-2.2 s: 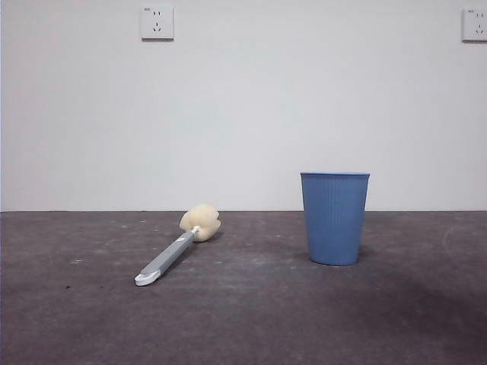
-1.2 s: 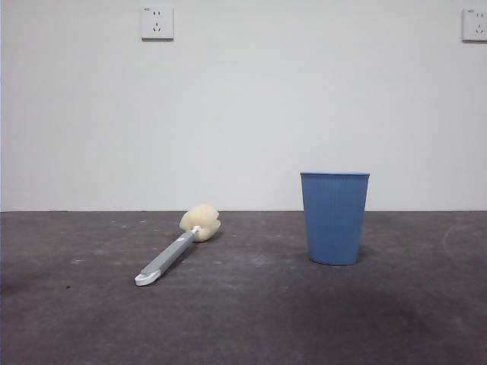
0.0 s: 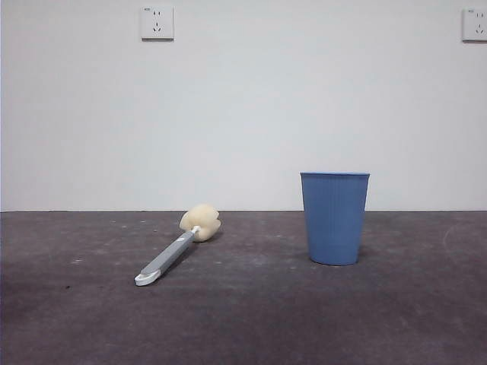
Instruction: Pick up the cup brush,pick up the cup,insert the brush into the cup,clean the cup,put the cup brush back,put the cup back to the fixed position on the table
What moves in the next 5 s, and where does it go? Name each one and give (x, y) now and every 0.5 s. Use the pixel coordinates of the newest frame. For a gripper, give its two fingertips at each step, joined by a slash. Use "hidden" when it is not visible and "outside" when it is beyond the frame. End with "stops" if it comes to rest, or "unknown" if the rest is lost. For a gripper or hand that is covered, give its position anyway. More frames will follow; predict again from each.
cup brush with grey handle and cream sponge head: (180, 243) (180, 243) (180, 243) (180, 243) (180, 243) (186, 243) (182, 198) (141, 89) (103, 32) (97, 37) (96, 38)
left gripper: outside outside (21, 81)/(48, 61) (107, 213)/(179, 207) (125, 254)/(195, 259) (142, 262)/(180, 268) (141, 216)/(157, 222) (86, 104)/(101, 106) (38, 48)/(53, 47) (30, 52)/(45, 51) (28, 53)/(43, 52)
right gripper: outside outside outside outside outside outside outside outside (343, 181)/(413, 202) (308, 203)/(371, 216) (295, 197)/(353, 208)

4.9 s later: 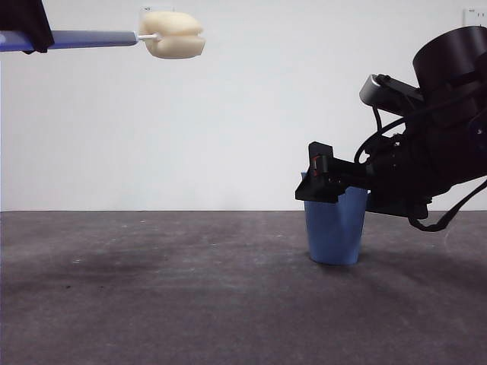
cup brush with grey handle and cream sponge head: (96, 38) (97, 40) (106, 63) (128, 105) (154, 121) (193, 138) (196, 138) (181, 129) (232, 154) (197, 145) (88, 74)
blue ribbed plastic cup: (335, 217) (336, 216) (352, 196) (384, 156) (379, 140) (343, 138) (344, 141) (357, 144) (361, 141) (348, 142) (365, 142)
left gripper: (28, 53)/(43, 52) (26, 55)/(41, 53) (24, 73)/(36, 74) (21, 108)/(27, 113) (21, 121)/(26, 127) (76, 142)/(83, 147) (81, 141)/(88, 146) (56, 129)/(63, 133) (135, 164)/(142, 170) (81, 150)/(88, 154) (0, 73)/(1, 78)
right gripper: (296, 196)/(353, 207) (296, 202)/(351, 210) (315, 193)/(365, 192) (353, 181)/(384, 165) (364, 187)/(375, 169) (333, 197)/(348, 176) (335, 201)/(349, 180) (345, 204)/(359, 182) (347, 200)/(361, 179) (330, 199)/(347, 179) (338, 191)/(361, 172)

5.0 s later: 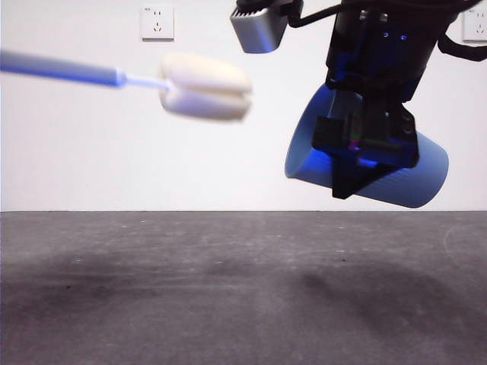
cup brush with grey handle and cream sponge head: (88, 75) (101, 95) (152, 219) (152, 243) (154, 250) stops
blue ribbed plastic cup: (365, 147) (367, 50) (385, 19) (393, 27) (380, 22) (353, 71) (333, 169) (334, 214) stops
left gripper: (0, 72)/(0, 78) (26, 111)/(40, 114) (116, 242)/(132, 247) (121, 267)/(143, 273) (112, 261)/(149, 261) (87, 156)/(130, 146) (48, 71)/(90, 53) (32, 71)/(74, 53) (23, 76)/(66, 59) (17, 80)/(58, 65) (12, 86)/(47, 72)
right gripper: (339, 198)/(361, 178) (316, 61)/(384, 45) (327, 2)/(418, 1) (330, 9)/(426, 6) (321, 3)/(413, 5) (309, 58)/(380, 62) (297, 161)/(354, 165) (299, 205)/(355, 208) (302, 212)/(361, 214) (325, 175)/(391, 184) (378, 104)/(442, 126)

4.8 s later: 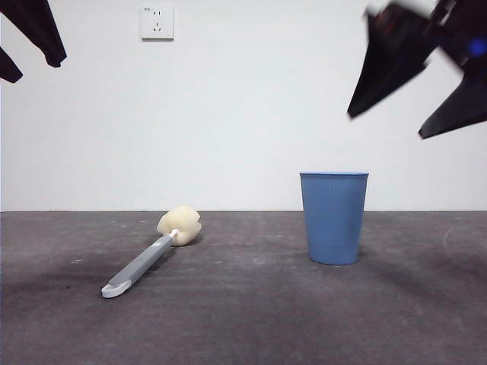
left gripper: (17, 81)/(58, 66) (5, 93)/(34, 78) (0, 94)/(31, 79) outside outside outside outside outside outside outside outside
right gripper: (350, 116)/(421, 135) (412, 90)/(468, 113) (436, 81)/(485, 105) (436, 81)/(485, 105) (435, 80)/(485, 104) (436, 81)/(485, 105) (436, 81)/(485, 105) (436, 81)/(485, 105) (439, 81)/(485, 105) outside outside

